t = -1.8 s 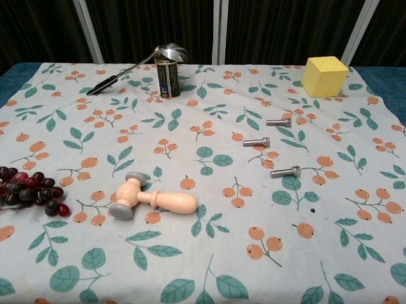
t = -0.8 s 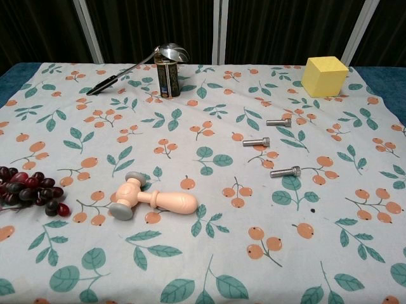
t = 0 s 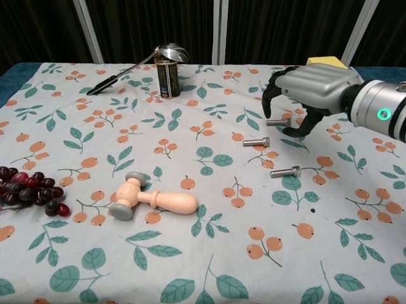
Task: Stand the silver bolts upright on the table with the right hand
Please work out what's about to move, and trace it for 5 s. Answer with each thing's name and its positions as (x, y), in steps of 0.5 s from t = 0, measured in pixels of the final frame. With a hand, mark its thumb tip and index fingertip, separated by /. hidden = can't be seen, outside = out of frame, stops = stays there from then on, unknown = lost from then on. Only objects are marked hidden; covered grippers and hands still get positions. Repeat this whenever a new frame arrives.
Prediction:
silver bolt: (257, 143) (257, 143) (257, 142) (254, 141) (240, 141) (233, 140) stops
five-fingered robot hand: (284, 131)/(268, 117) (266, 141)/(254, 130) (252, 149)/(243, 141) (249, 147)/(244, 145) (238, 143)/(232, 137) (233, 140)/(227, 134) (233, 138)/(226, 132) (252, 113)/(239, 99) (279, 115)/(267, 101) (277, 127)/(267, 116) (273, 126)/(267, 120)

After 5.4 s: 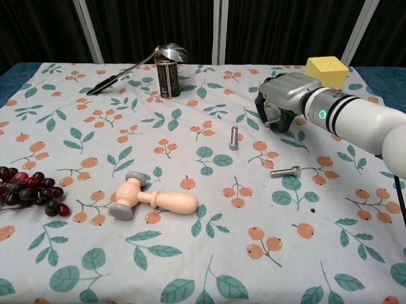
silver bolt: (275, 121) (265, 118) stops
five-fingered robot hand: (271, 126)/(266, 124) (266, 114)/(260, 109) (267, 117)/(262, 112) (267, 115)/(256, 106) (296, 123)/(276, 106) (286, 169)/(268, 158) (282, 179)/(269, 168) (282, 181)/(275, 177) (287, 173)/(280, 166) (292, 166)/(285, 158) (293, 166)/(286, 158)

